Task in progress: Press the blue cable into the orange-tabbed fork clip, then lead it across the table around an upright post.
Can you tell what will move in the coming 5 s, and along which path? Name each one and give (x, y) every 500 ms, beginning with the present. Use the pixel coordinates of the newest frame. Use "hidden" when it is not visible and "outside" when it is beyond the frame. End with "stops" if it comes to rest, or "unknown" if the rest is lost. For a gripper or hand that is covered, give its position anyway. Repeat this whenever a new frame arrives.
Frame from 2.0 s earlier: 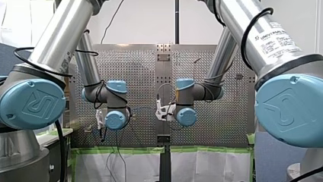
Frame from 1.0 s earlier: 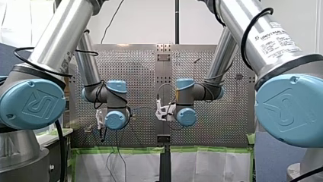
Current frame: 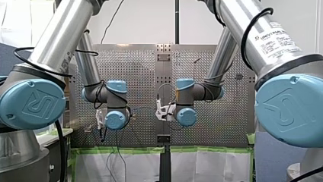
robot's left gripper: (127, 111) (127, 111) (127, 111) (127, 111) (125, 117) (125, 118) (125, 118) (125, 117) (127, 109) (127, 106) (124, 111)
robot's right gripper: (173, 107) (173, 107) (173, 107) (173, 107) (173, 107) (173, 107) (174, 121) (174, 123) (174, 100) (174, 95) (173, 103)

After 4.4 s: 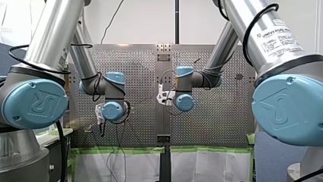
blue cable: (123, 131) (123, 133) (121, 136) (120, 139) stops
robot's left gripper: (127, 107) (125, 108) (120, 115) (114, 120) (118, 127) (118, 135) (117, 131) (113, 130) (113, 128) (113, 127) (115, 126)
robot's right gripper: (174, 94) (173, 100) (173, 108) (170, 115) (171, 117) (171, 124) (171, 123) (171, 123) (170, 124) (170, 125) (173, 124)

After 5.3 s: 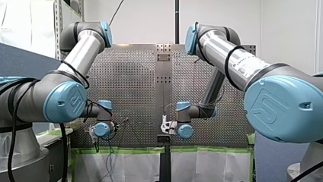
robot's left gripper: (115, 126) (116, 126) (116, 124) (115, 123) (112, 119) (112, 123) (111, 131) (113, 138) (114, 130) (117, 123) (118, 123)
robot's right gripper: (175, 124) (178, 127) (180, 125) (182, 122) (183, 123) stops

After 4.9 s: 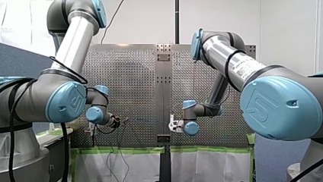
robot's left gripper: (118, 123) (119, 123) (121, 121) (126, 120) (132, 114) (132, 125) (132, 122) (135, 119) stops

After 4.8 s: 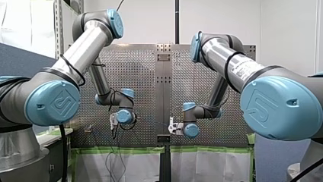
blue cable: (126, 140) (126, 139) (127, 136) (128, 132) (128, 128) (129, 126) (130, 123) (131, 120) (130, 118) (130, 116) (131, 114)
robot's left gripper: (134, 118) (135, 118) (139, 115) (144, 101) (146, 96) (151, 93) (154, 85) (156, 80) (158, 75) (160, 70) (163, 65)
robot's right gripper: (182, 127) (183, 127) (182, 115) (181, 98) (181, 80) (182, 75) (181, 71) (181, 61) (181, 56) (184, 53) (187, 51)

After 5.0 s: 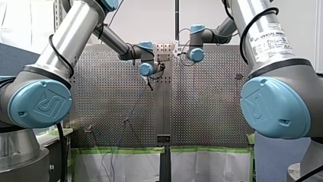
blue cable: (131, 114) (131, 113) (132, 112) (134, 111) (136, 110) (138, 110) (139, 110) stops
robot's left gripper: (163, 65) (167, 62) (167, 63) (169, 62) (172, 59) (175, 67) (175, 68) (174, 68) (174, 68) (173, 68) (171, 69)
robot's right gripper: (187, 51) (190, 50) (195, 49) (198, 50) (202, 51) (206, 52) (211, 57) (211, 66) (211, 74) (212, 77) (213, 79)

